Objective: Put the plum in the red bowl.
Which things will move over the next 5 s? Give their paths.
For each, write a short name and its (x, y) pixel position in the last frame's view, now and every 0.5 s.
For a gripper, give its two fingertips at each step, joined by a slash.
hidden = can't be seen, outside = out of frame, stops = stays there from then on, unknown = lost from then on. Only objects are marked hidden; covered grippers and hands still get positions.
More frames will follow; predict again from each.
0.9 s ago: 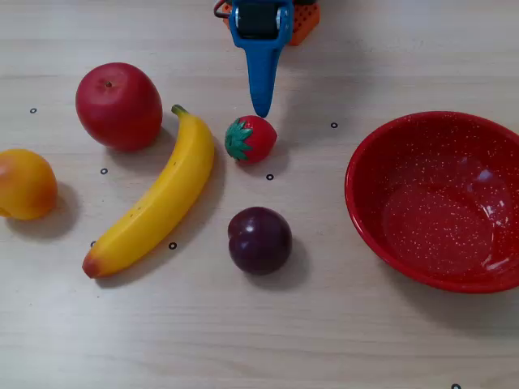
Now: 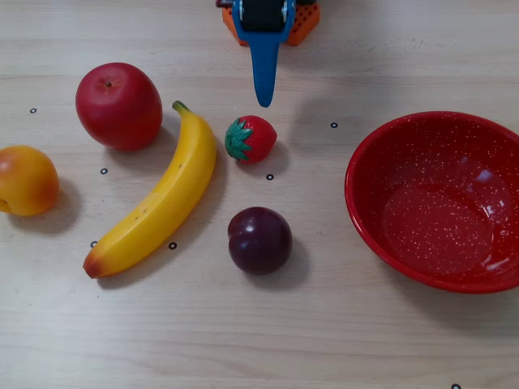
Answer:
dark purple plum: (259, 241) (259, 241) (259, 241) (259, 241) (259, 241) (259, 241) (259, 241) (259, 238) (259, 225) (273, 149) (457, 66)
blue gripper: (265, 105)/(265, 100) (261, 127)/(261, 121) (251, 187)/(252, 172) (255, 259)/(254, 211) (259, 291)/(255, 216) (268, 301)/(259, 216) (273, 299)/(263, 216) (270, 288)/(263, 213) (269, 273)/(262, 200) (291, 202)/(272, 128) (505, 108)/(425, 68)

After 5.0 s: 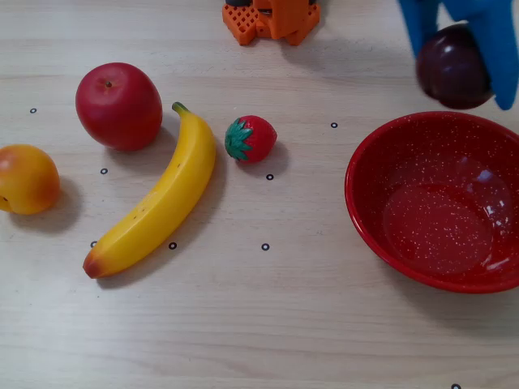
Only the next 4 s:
dark purple plum: (457, 66) (465, 119) (474, 171) (482, 223) (489, 212) (485, 215) (488, 216) (487, 220) (489, 221)
blue gripper: (505, 108)/(425, 68) (468, 100)/(412, 72) (431, 92)/(400, 75) (394, 84)/(387, 79) (297, 39)/(296, 35) (258, 59)/(258, 54) (256, 100)/(257, 94) (258, 116)/(258, 110) (259, 117)/(260, 110)

